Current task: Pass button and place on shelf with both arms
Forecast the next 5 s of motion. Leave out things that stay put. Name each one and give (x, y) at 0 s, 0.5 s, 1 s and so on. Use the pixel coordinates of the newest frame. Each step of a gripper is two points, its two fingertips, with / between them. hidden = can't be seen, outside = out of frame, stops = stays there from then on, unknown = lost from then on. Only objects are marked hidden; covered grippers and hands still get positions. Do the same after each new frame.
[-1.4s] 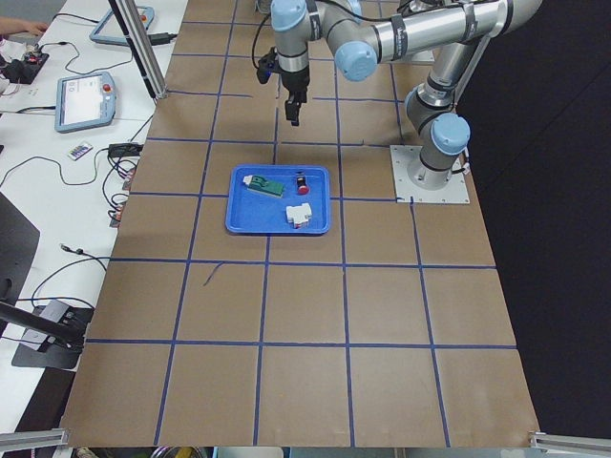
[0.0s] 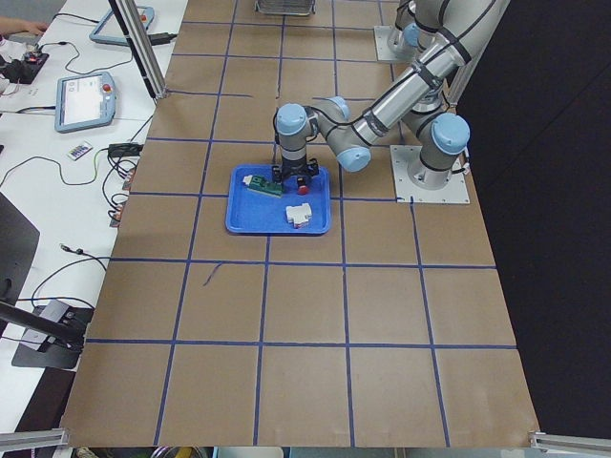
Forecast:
red-capped black push button: (302, 183) (302, 183) (302, 183) (300, 184) (294, 170) (281, 133) (283, 100) (291, 69) (300, 38) (304, 24) (305, 19)
robot's left gripper: (285, 187)/(309, 182) (287, 187)/(311, 182) (290, 188)/(309, 184) (291, 188)/(309, 185) (294, 186)/(302, 185) (278, 148)/(287, 147) (282, 72)/(291, 71) (292, 40)/(301, 38) (296, 35)/(305, 34) (300, 31)/(309, 30) (300, 24)/(309, 23)
robot's right gripper: outside outside outside outside outside outside outside outside outside outside outside/(300, 4)

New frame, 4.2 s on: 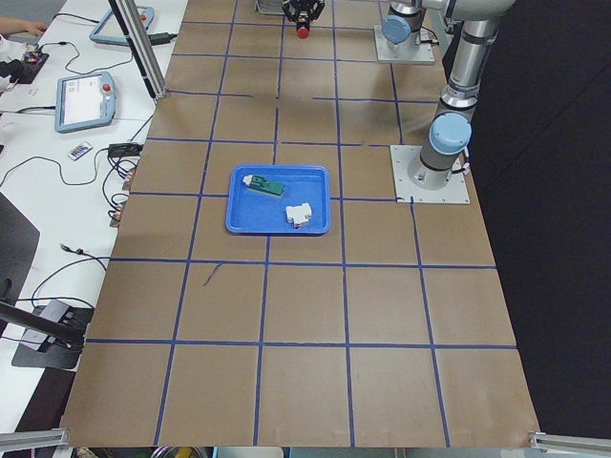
red-capped black push button: (303, 28) (304, 23) (305, 17) (305, 15) (305, 14) (305, 13) (304, 13) (303, 13) (302, 12) hidden hidden
robot's left gripper: (298, 34)/(307, 33) (301, 29)/(309, 28) (300, 22)/(308, 21) (300, 20)/(308, 19) (300, 19)/(308, 18) (300, 19)/(308, 18) (300, 20)/(308, 18) (296, 20)/(312, 16) (291, 19)/(313, 14) (284, 33)/(309, 25) (287, 61)/(308, 46)
robot's right gripper: outside outside outside/(303, 10) outside/(304, 13) outside/(305, 16) (305, 0)/(305, 17) (305, 6)/(305, 14) (304, 6)/(304, 14) (302, 4)/(301, 10) outside outside

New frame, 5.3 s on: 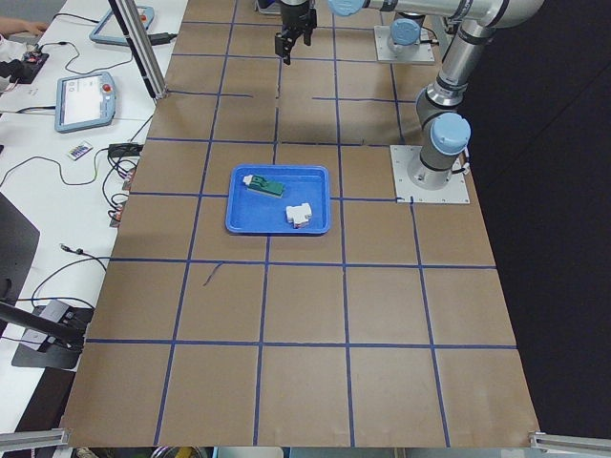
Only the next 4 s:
robot's left gripper: (290, 67)/(306, 49) (297, 71)/(304, 52) (295, 78)/(299, 60) stops

